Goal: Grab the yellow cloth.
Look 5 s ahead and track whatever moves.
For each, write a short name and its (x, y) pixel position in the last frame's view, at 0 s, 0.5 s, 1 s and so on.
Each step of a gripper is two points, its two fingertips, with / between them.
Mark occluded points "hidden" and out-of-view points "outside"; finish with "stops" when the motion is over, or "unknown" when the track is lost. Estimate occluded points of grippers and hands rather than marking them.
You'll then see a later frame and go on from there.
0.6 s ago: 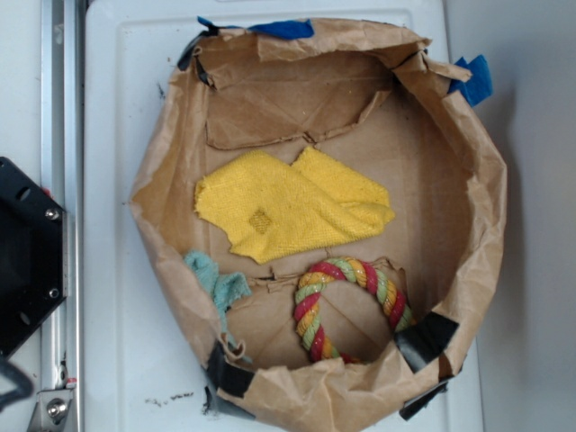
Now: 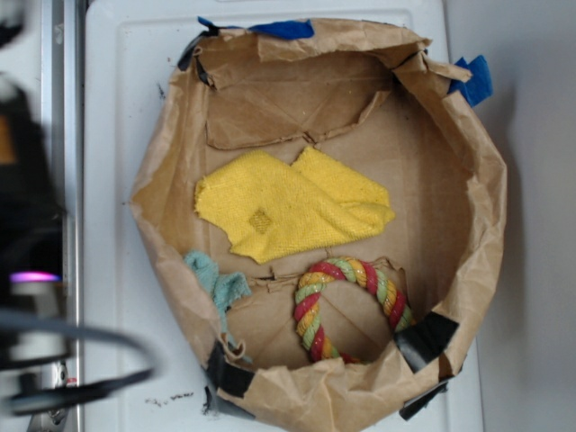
multicolored rope ring: (353, 315) (353, 315) (353, 315) (353, 315) (353, 315) (353, 315) (353, 315) (353, 315) (353, 315) (352, 318) (351, 327)
black robot gripper: outside outside outside (227, 198)/(312, 208) (216, 174)/(301, 189) (225, 162)/(311, 178) (244, 162)/(326, 178) (279, 164)/(355, 179) (305, 168)/(376, 182) (317, 177)/(384, 190) (328, 198)/(381, 208)

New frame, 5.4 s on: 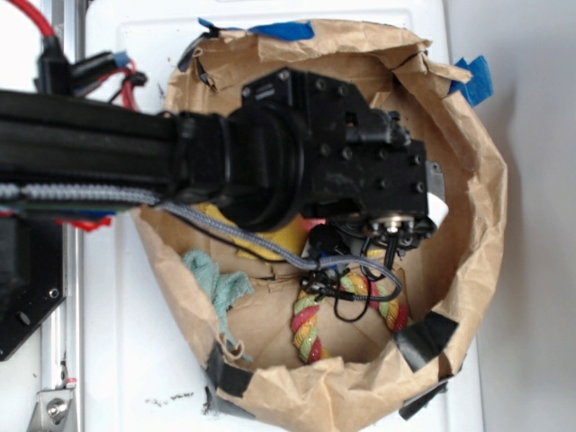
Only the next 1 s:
yellow cloth: (292, 209) (294, 208) (280, 212)

